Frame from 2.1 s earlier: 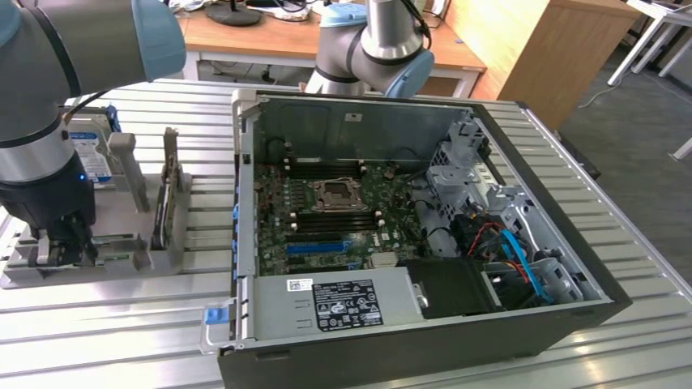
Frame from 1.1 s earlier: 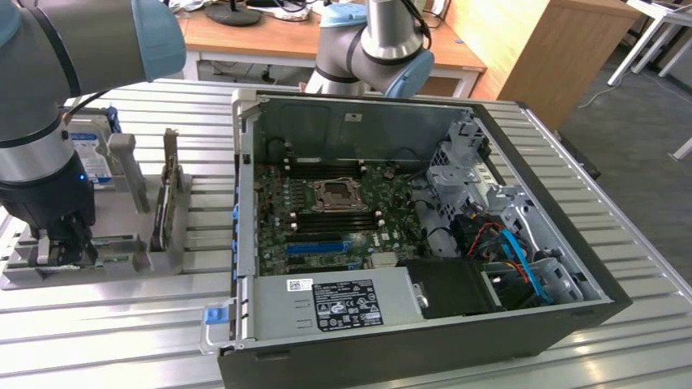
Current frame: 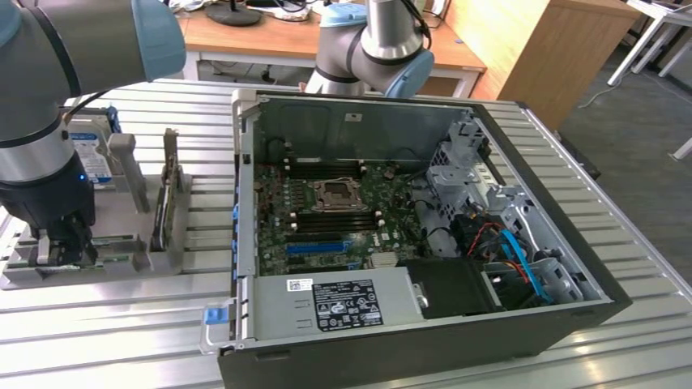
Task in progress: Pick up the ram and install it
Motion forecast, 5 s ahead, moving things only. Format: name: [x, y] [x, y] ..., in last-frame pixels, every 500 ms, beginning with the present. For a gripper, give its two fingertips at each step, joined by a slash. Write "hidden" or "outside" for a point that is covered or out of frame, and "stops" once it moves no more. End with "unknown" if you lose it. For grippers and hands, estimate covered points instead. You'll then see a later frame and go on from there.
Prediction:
green RAM stick: [67, 266] [66, 266] [65, 265] [63, 262] [60, 257] [57, 251] [54, 245] [51, 239] [47, 232] [44, 225] [41, 217]
black robot gripper: [88, 265]/[90, 260] [88, 265]/[90, 260] [87, 264]/[89, 259] [85, 261]/[87, 257] [81, 255]/[83, 251] [77, 249]/[79, 245] [73, 243]/[75, 239] [69, 237]/[71, 232] [64, 230]/[67, 225] [61, 223]/[63, 218] [56, 215]/[59, 211]

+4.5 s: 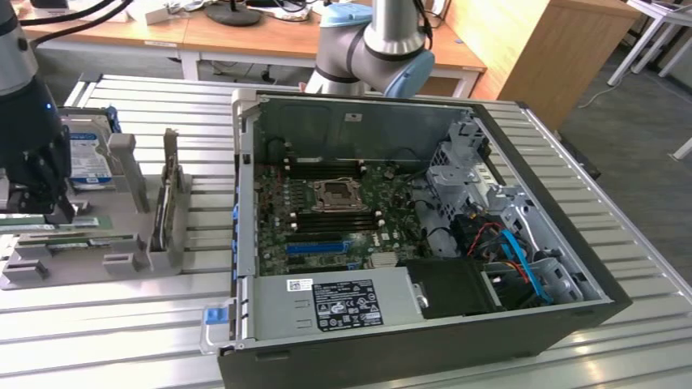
green RAM stick: [44, 225] [41, 217] [37, 210] [32, 202] [28, 193] [23, 184] [19, 176] [15, 169] [11, 163] [10, 159] [9, 155]
black robot gripper: [61, 223]/[63, 218] [56, 215]/[59, 211] [52, 207]/[54, 203] [46, 199]/[49, 195] [42, 191]/[44, 186] [37, 182]/[39, 177] [32, 173]/[34, 168] [27, 165]/[29, 161] [23, 160]/[26, 156] [22, 155]/[24, 151] [21, 151]/[23, 147]

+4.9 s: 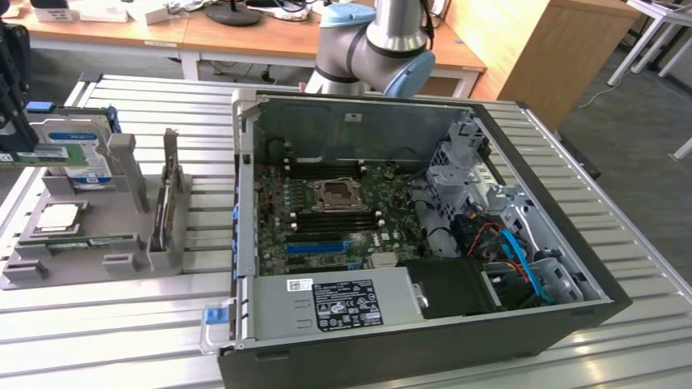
green RAM stick: [9, 156] [9, 155] [10, 154] [14, 153] [22, 153] [31, 153] [40, 152] [50, 152] [59, 153] [69, 153] [79, 153]
black robot gripper: [21, 151]/[23, 147] [21, 150]/[23, 146] [21, 149]/[24, 145] [27, 149]/[29, 145] [36, 149]/[39, 145] [46, 149]/[48, 145] [56, 149]/[58, 145] [66, 149]/[68, 145] [78, 149]/[80, 145] [89, 150]/[92, 145] [101, 150]/[103, 146]

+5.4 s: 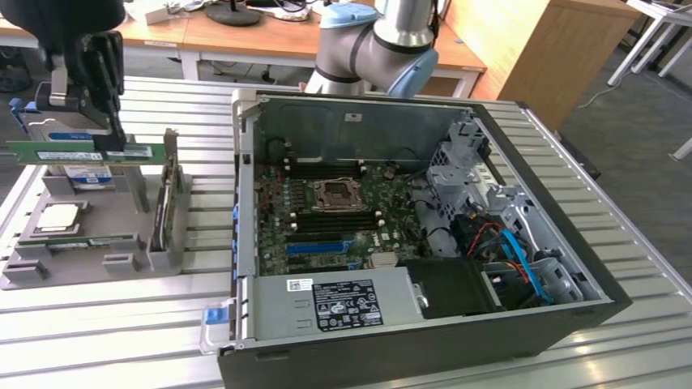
green RAM stick: [86, 153] [97, 154] [108, 154] [119, 155] [131, 155] [142, 155] [155, 155] [168, 155] [185, 155] [202, 155] [217, 155]
black robot gripper: [110, 150]/[112, 146] [121, 151]/[123, 146] [132, 151]/[133, 147] [143, 151]/[144, 147] [154, 151]/[155, 147] [164, 151]/[165, 147] [176, 151]/[177, 147] [189, 151]/[190, 147] [206, 152]/[207, 148] [222, 152]/[224, 148] [238, 152]/[239, 148]

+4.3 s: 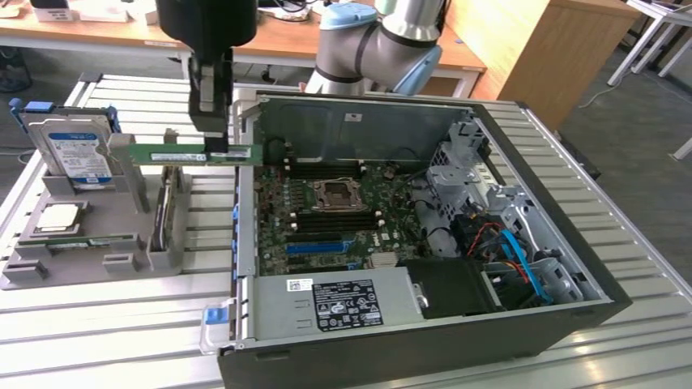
green RAM stick: [196, 155] [211, 155] [227, 155] [242, 156] [257, 156] [271, 156] [285, 156] [298, 156] [309, 156] [320, 157] [331, 157]
black robot gripper: [216, 152]/[217, 148] [232, 152]/[233, 148] [247, 152]/[248, 148] [263, 152]/[264, 148] [277, 153]/[278, 148] [292, 153]/[292, 149] [306, 153]/[306, 149] [319, 153]/[319, 149] [331, 153]/[331, 149] [342, 153]/[342, 149] [354, 153]/[354, 149]

